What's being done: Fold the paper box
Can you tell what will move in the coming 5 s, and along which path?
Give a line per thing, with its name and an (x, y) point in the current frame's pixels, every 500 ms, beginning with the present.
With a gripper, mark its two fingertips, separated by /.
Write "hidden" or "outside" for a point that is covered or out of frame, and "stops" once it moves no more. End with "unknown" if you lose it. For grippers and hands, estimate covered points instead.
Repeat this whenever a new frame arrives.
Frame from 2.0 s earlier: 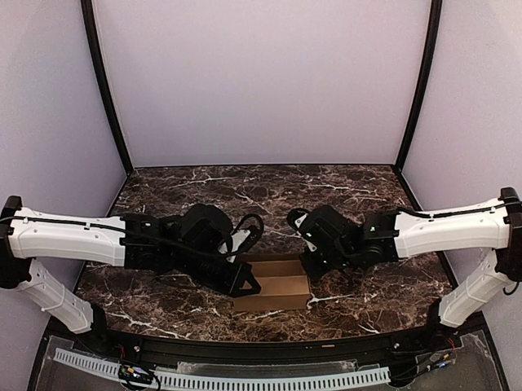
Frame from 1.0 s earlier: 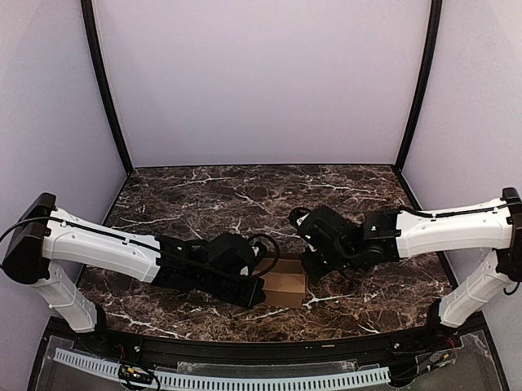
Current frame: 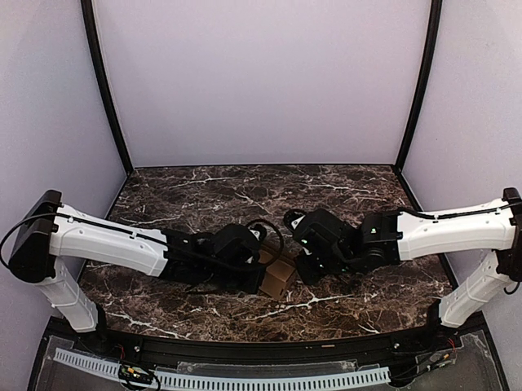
brown cardboard box: (263, 266) (277, 268) (288, 272) (293, 277) (289, 282) (286, 287) stops
robot's left gripper: (262, 275)/(262, 275) (283, 256)/(283, 256) (294, 270)/(294, 270) (296, 274)/(296, 274) (284, 286)/(284, 286) stops
robot's right gripper: (300, 262)/(300, 262) (313, 274)/(313, 274) (318, 288)/(324, 286) (327, 267)/(346, 263) (338, 297)/(341, 296) (317, 312)/(318, 312) (309, 310)/(309, 310) (312, 306)/(312, 306) (315, 306)/(315, 306) (314, 306)/(314, 306) (306, 311)/(306, 311)

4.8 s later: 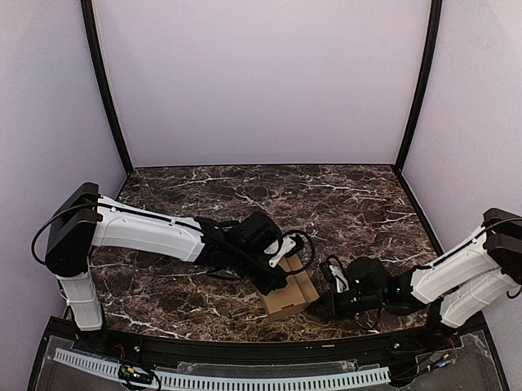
robot's right gripper: (308, 309)/(308, 309) (306, 308)/(306, 308) (308, 302)/(308, 302) (310, 301)/(310, 301) (314, 299)/(315, 299) (311, 289)/(311, 289) (308, 295)/(308, 295) (320, 289)/(320, 289) (319, 291)/(319, 291) (314, 291)/(314, 291) (313, 286)/(313, 286)

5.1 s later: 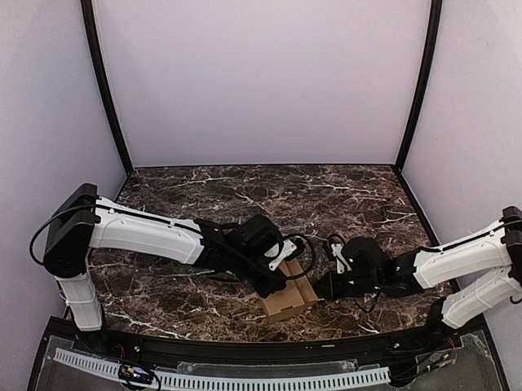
brown cardboard box: (285, 288) (271, 293) (262, 291) (262, 291) (272, 286) (295, 289) (296, 290) (297, 290) (297, 290) (294, 291) (292, 292)
robot's left gripper: (282, 290)/(282, 290) (270, 293)/(270, 293) (234, 268)/(240, 274) (220, 293)/(220, 293) (241, 282)/(241, 282) (288, 262)/(288, 262) (280, 237)/(280, 237) (294, 263)/(294, 263) (289, 289)/(289, 289) (287, 291)/(287, 291) (285, 291)/(285, 291)
robot's right gripper: (315, 287)/(315, 287) (318, 273)/(318, 273) (310, 261)/(310, 261) (298, 251)/(298, 251) (307, 254)/(307, 254) (340, 273)/(340, 273) (353, 278)/(353, 278) (350, 271)/(350, 271) (340, 260)/(343, 260) (336, 269)/(340, 268) (333, 276)/(336, 275)

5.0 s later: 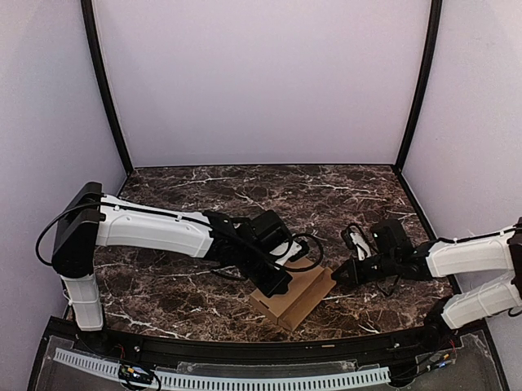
brown cardboard box: (292, 292) (292, 293) (290, 294) (288, 296) (286, 297) (284, 297) stops
robot's right gripper: (333, 276)/(335, 275) (330, 276)/(330, 276) (328, 277)/(328, 277) (328, 281)/(328, 281) (327, 285)/(327, 285) (325, 285)/(325, 285) (322, 285)/(323, 285) (321, 286)/(321, 286) (319, 284)/(319, 284) stops

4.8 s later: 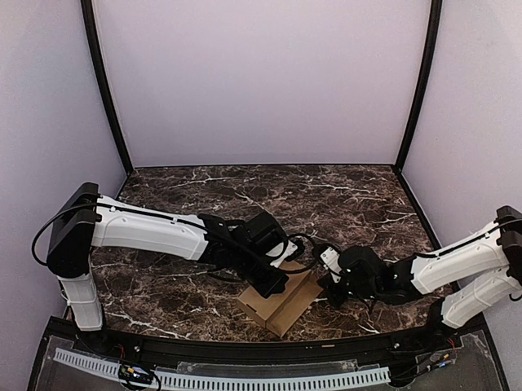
robot's left gripper: (283, 291)/(283, 291) (283, 291)/(283, 291) (282, 292)/(282, 292) (283, 293)/(283, 293) (285, 293)/(285, 293) (276, 275)/(279, 277) (246, 267)/(246, 267) (254, 284)/(254, 284) (255, 297)/(255, 297) (257, 301)/(257, 301) (255, 301)/(255, 301)
robot's right gripper: (318, 283)/(318, 283) (317, 282)/(317, 282) (316, 280)/(316, 280) (311, 274)/(312, 274) (312, 265)/(317, 263) (334, 285)/(334, 285) (328, 304)/(328, 304) (306, 302)/(306, 302) (299, 290)/(299, 290) stops

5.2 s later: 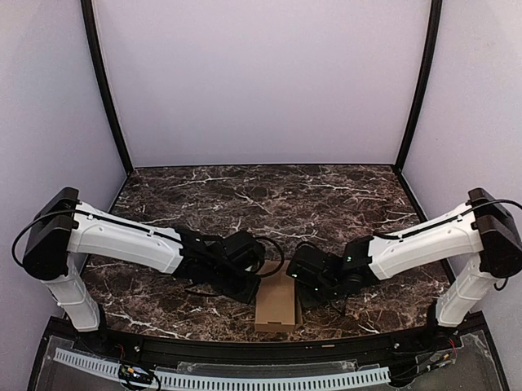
brown cardboard box: (278, 296) (278, 296) (269, 297) (263, 296) (263, 296) (263, 296) (261, 295) (255, 292) (242, 288) (245, 288) (247, 288)
robot's left gripper: (252, 293)/(253, 293) (256, 280)/(257, 280) (260, 290)/(260, 290) (247, 290)/(247, 290) (238, 280)/(238, 280) (242, 282)/(242, 282) (241, 286)/(241, 286) (236, 287)/(236, 287) (223, 293)/(223, 293) (229, 302)/(229, 302) (236, 307)/(236, 307)
robot's right gripper: (307, 296)/(307, 295) (313, 301)/(313, 301) (293, 297)/(293, 297) (282, 292)/(282, 292) (286, 286)/(287, 286) (295, 302)/(295, 302) (281, 301)/(281, 301) (276, 298)/(276, 298) (257, 284)/(257, 284) (252, 282)/(252, 282) (257, 292)/(257, 292)

